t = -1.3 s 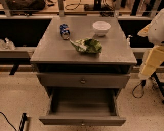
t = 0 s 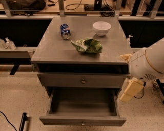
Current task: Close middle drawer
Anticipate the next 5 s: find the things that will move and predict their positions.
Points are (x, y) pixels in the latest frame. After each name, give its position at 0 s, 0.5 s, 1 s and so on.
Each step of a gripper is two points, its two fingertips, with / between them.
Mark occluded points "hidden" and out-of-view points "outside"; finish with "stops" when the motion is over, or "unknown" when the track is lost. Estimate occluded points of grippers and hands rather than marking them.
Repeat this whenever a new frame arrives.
gray wooden drawer: (83, 106) (83, 106) (83, 106) (83, 106) (83, 106) (83, 106) (83, 106) (83, 106) (83, 106) (83, 104) (83, 100)
robot gripper: (121, 56)/(122, 100) (112, 68)/(113, 111) (103, 80)/(104, 121) (99, 91)/(100, 129) (98, 93)/(99, 130) (99, 104)/(100, 130) (99, 114)/(99, 130) (97, 123)/(97, 128) (95, 126)/(95, 127) (94, 122)/(94, 124) (93, 116)/(93, 118)

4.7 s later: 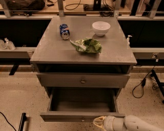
gray wooden drawer: (83, 104) (83, 100) (83, 100) (83, 99) (83, 98) (83, 97) (83, 95) (83, 93) (83, 92) stops
robot gripper: (94, 121)/(93, 123) (93, 116)/(93, 118) (92, 115)/(91, 117) (90, 114)/(90, 116) (90, 113)/(89, 114) (88, 111)/(88, 113) (85, 108)/(85, 110) (84, 106)/(83, 107) (83, 105)/(83, 106) (82, 104)/(81, 105) (82, 104)/(81, 106)

